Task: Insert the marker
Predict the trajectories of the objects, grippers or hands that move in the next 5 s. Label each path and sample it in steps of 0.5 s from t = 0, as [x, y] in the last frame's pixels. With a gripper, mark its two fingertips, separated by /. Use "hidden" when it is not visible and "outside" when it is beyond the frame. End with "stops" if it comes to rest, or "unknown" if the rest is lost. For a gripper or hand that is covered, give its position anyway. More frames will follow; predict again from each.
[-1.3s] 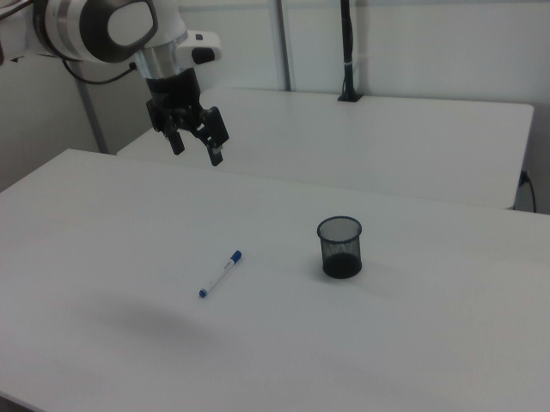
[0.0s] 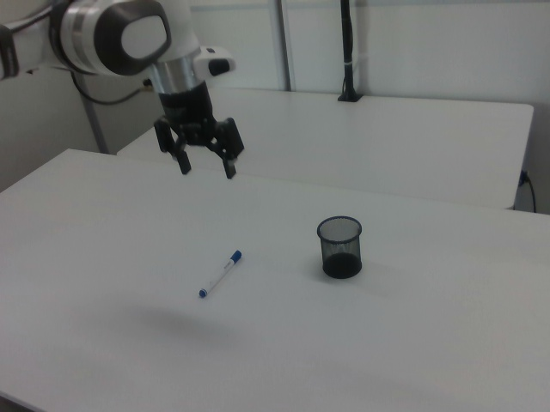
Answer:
blue and white marker: [221, 274] [221, 274] [221, 274] [224, 265] [229, 252] [259, 217] [306, 190] [347, 190] [347, 202] [346, 216] [341, 236]
gripper: [232, 175]/[190, 172] [257, 216]/[218, 214] [250, 241]/[218, 236] [247, 258]/[228, 254] [241, 260]/[236, 259] [273, 200]/[268, 198] [330, 164]/[324, 162] [363, 167]/[357, 165] [366, 175]/[360, 173] [359, 192]/[353, 190] [366, 188]/[338, 182]

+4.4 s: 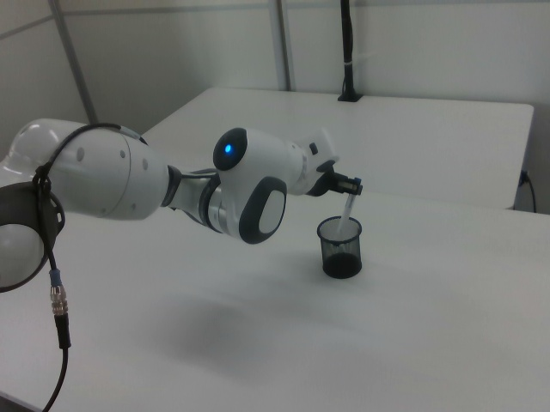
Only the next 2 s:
blue and white marker: [346, 213] [342, 233] [340, 241] stops
gripper: [360, 189]/[354, 188] [365, 192]/[341, 186] [341, 161]/[308, 151] [254, 155]/[223, 143] [208, 172]/[179, 157]

